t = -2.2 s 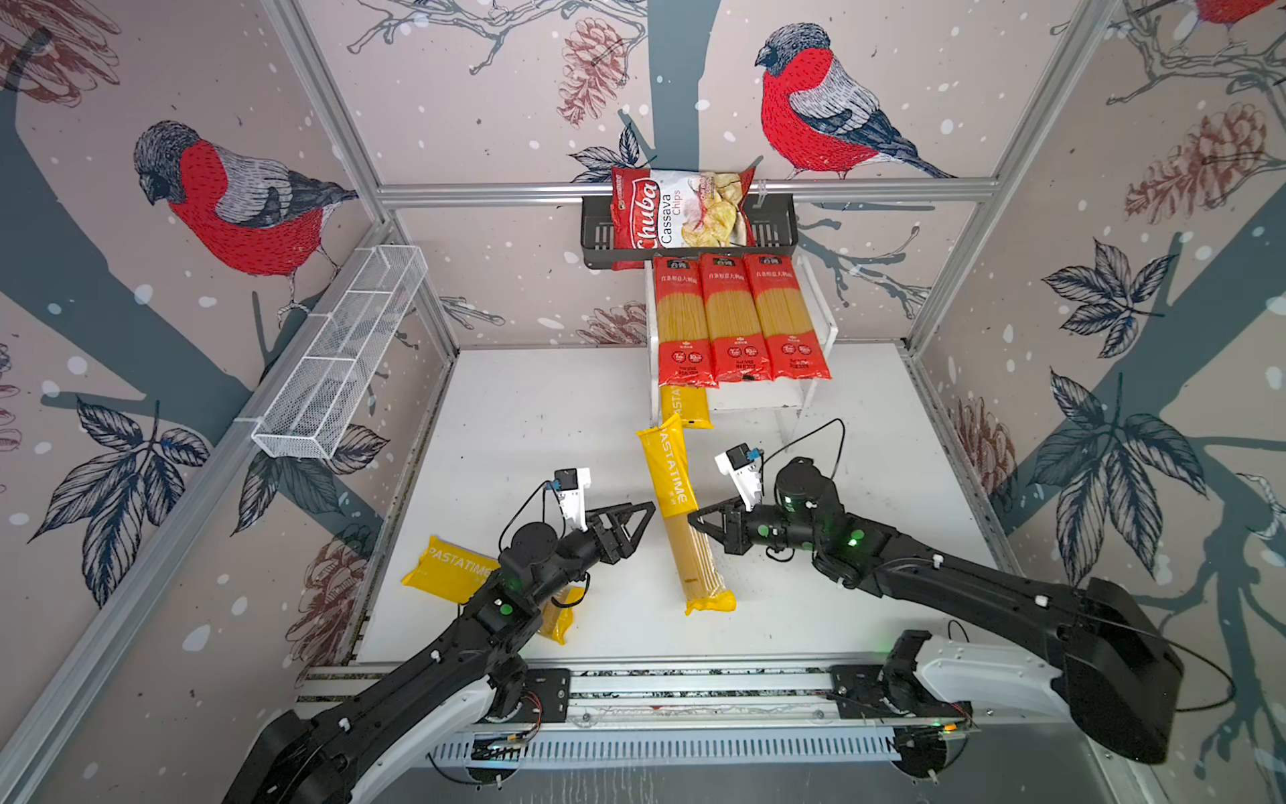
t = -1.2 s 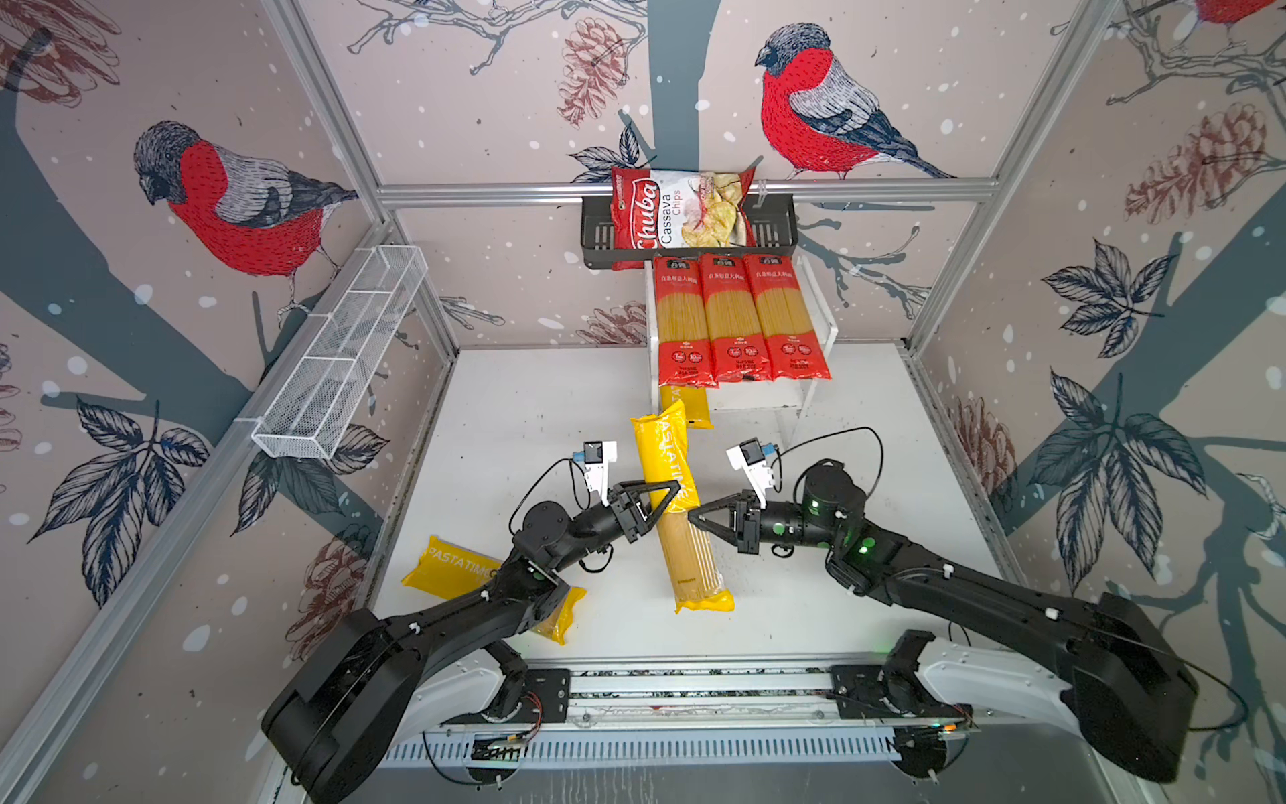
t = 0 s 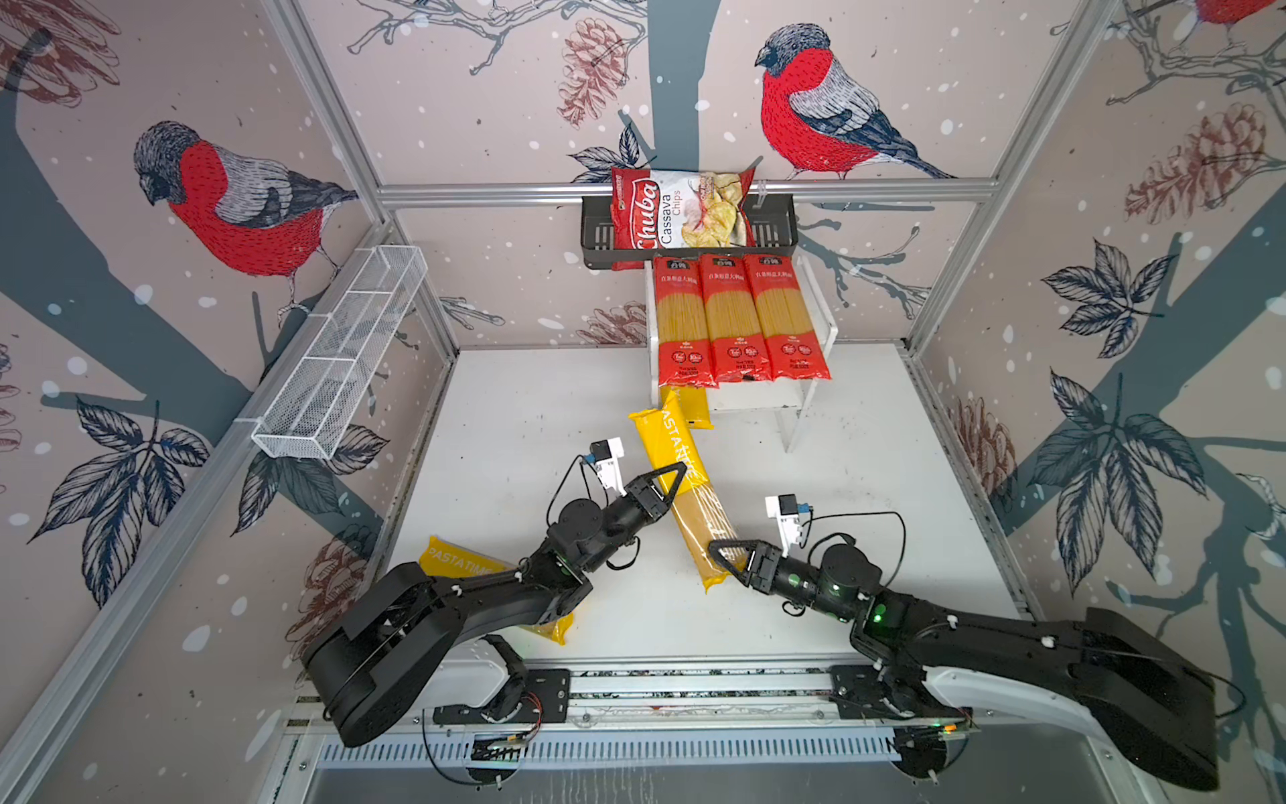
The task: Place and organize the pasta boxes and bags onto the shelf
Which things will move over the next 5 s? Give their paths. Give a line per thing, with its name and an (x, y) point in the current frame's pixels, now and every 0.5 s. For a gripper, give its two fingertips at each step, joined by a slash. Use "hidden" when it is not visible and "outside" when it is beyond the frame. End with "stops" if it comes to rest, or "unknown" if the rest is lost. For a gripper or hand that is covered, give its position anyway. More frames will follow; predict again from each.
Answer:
yellow spaghetti bag: (685, 494) (700, 486) (719, 474) (736, 440) (743, 405) (733, 377) (730, 371) stops
robot's left gripper: (681, 466)/(683, 465) (691, 457)/(693, 454) (691, 456)/(696, 448) (668, 469)/(675, 462) (627, 489)/(637, 482) (624, 501)/(636, 493) (632, 504)/(645, 496) (636, 500)/(648, 493) (634, 491)/(651, 483) (575, 499)/(600, 487) (508, 530)/(533, 508)
robot's right gripper: (710, 547)/(719, 550) (730, 522)/(732, 527) (749, 510)/(749, 513) (782, 482)/(783, 486) (757, 437)/(759, 442) (740, 399)/(740, 411) (749, 420)/(749, 428) (741, 417)/(741, 420) (742, 414)/(742, 430) (671, 500)/(680, 507) (572, 585)/(585, 580)

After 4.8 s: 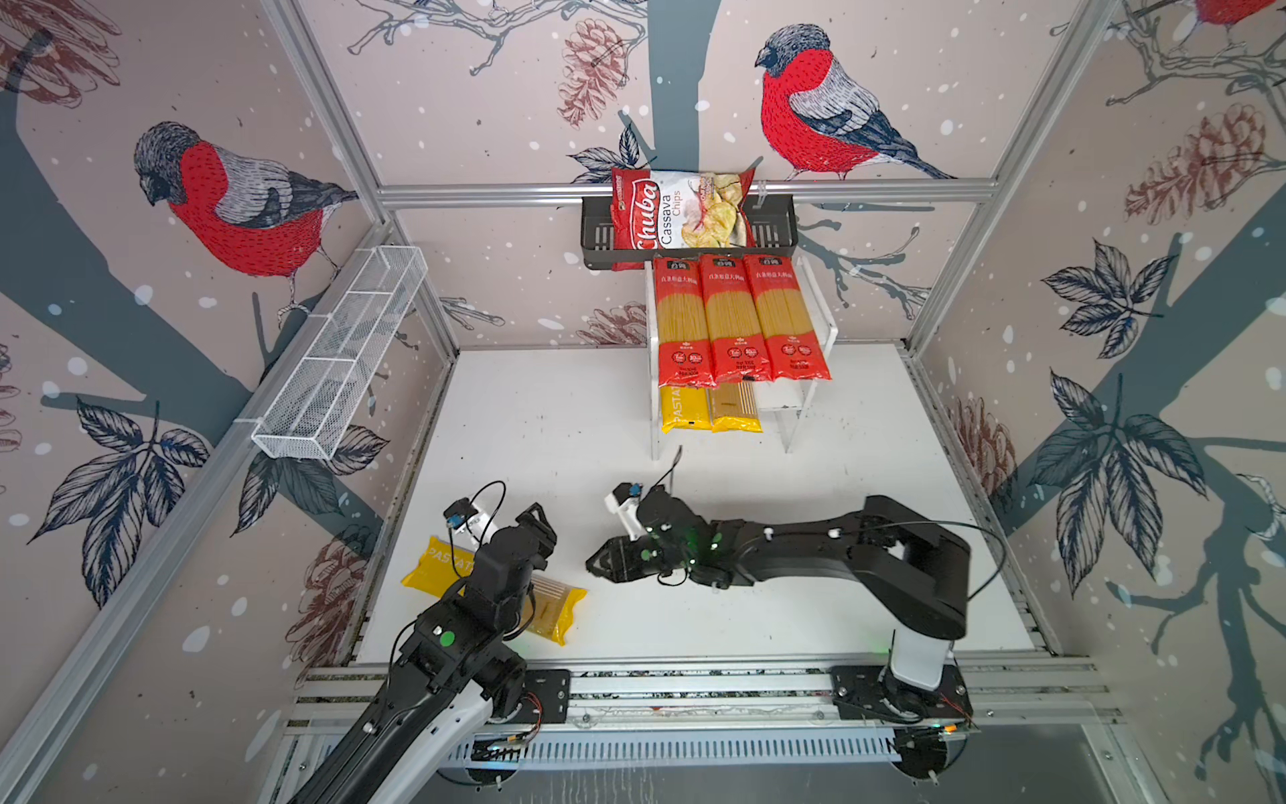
yellow spaghetti bag: (492, 589) (492, 589) (492, 589) (492, 589) (546, 578) (612, 565) (627, 560) (619, 560) (614, 563) (627, 542) (643, 505)
robot's left gripper: (514, 526)/(539, 506) (518, 529)/(545, 509) (527, 524)/(553, 504) (534, 523)/(560, 504) (543, 515)/(570, 497) (611, 521)/(640, 513) (600, 550)/(624, 539) (593, 578)/(615, 566) (604, 574)/(612, 569) (598, 538)/(612, 530) (595, 506)/(618, 500)
robot's right gripper: (587, 564)/(600, 562) (566, 599)/(578, 594) (586, 588)/(602, 583) (570, 595)/(575, 593) (640, 559)/(641, 559) (708, 565)/(710, 566) (682, 563)/(695, 562) (648, 562)/(660, 561) (624, 568)/(631, 568) (637, 559)/(641, 559) (650, 516)/(653, 515)

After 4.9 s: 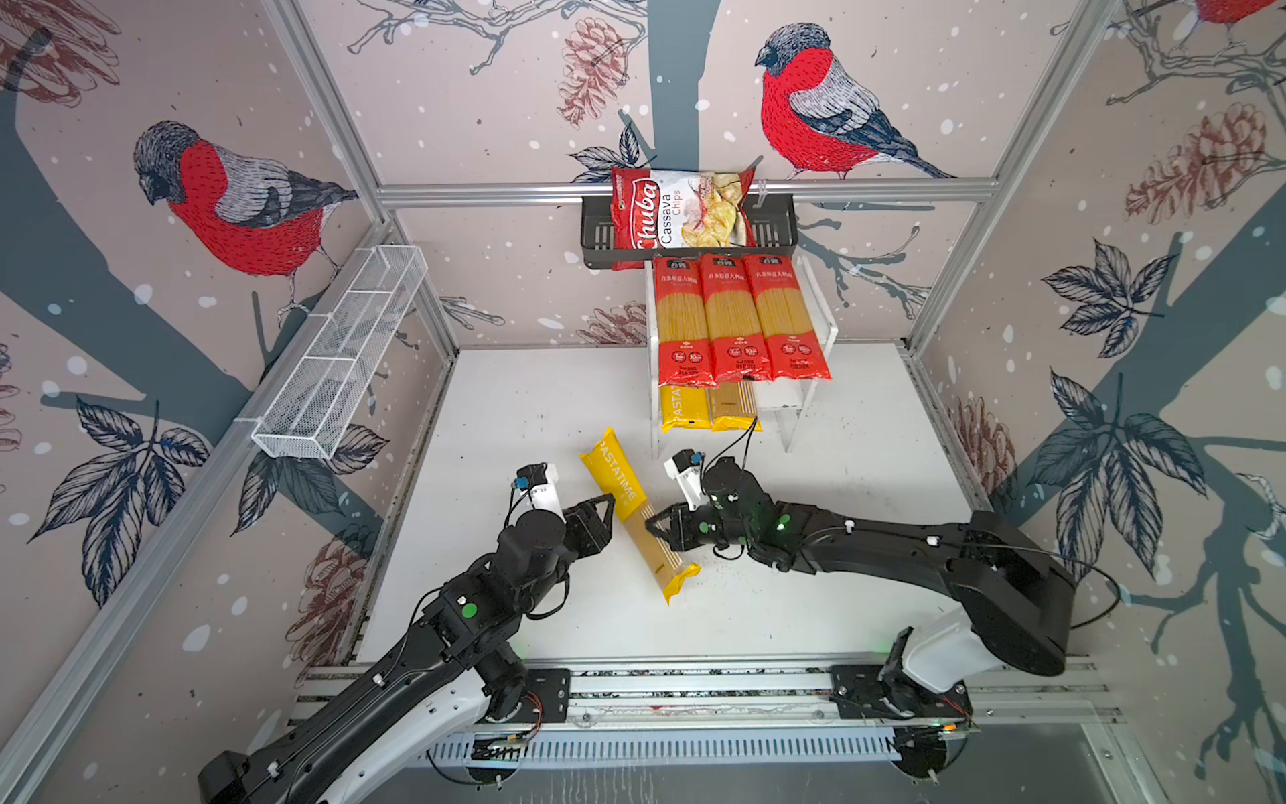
yellow spaghetti bag: (641, 517) (648, 480) (651, 471) (650, 484) (662, 498) (695, 517) (730, 488) (742, 456) (750, 444) (767, 427) (778, 401)
robot's left gripper: (589, 506)/(612, 498) (611, 490)/(629, 492) (640, 476)/(655, 486) (642, 476)/(650, 482) (654, 494)/(658, 494) (690, 508)/(693, 506) (724, 478)/(726, 476) (736, 441)/(738, 439) (742, 433)/(745, 430) (741, 420)/(747, 415) (718, 442)/(727, 438)
robot's right gripper: (646, 525)/(649, 524) (657, 494)/(659, 492) (665, 495)/(667, 493) (672, 499)/(673, 497) (681, 505)/(686, 503) (723, 506)/(736, 508) (751, 491)/(767, 496) (758, 504)/(765, 514) (762, 487)/(764, 493) (779, 464)/(780, 467) (788, 438)/(790, 444)

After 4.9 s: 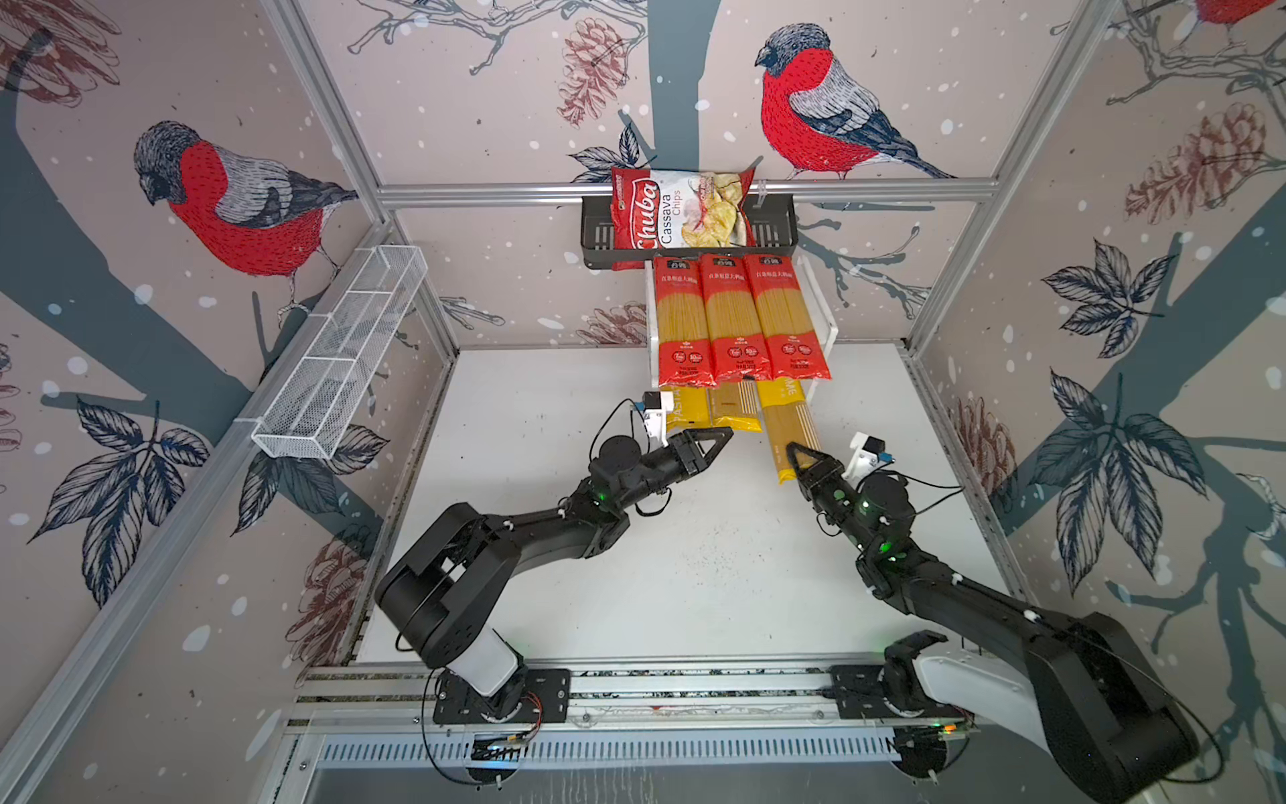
yellow spaghetti bag: (780, 406) (773, 379) (768, 374) stops
robot's left gripper: (724, 436)/(732, 431) (699, 461)/(710, 459) (686, 479)/(699, 477) (681, 483)/(694, 481) (682, 483)/(695, 481) (675, 483)/(689, 481) (617, 473)/(643, 475) (507, 458)/(552, 451) (477, 480)/(521, 469) (479, 462)/(529, 449) (478, 460)/(527, 446)
robot's right gripper: (790, 445)/(792, 451) (783, 406)/(785, 414) (786, 419)/(788, 427) (782, 414)/(783, 419) (783, 419)/(784, 423) (778, 406)/(780, 417) (799, 425)/(815, 439) (896, 446)/(932, 468) (893, 455)/(930, 476) (881, 447)/(930, 470) (876, 445)/(925, 466)

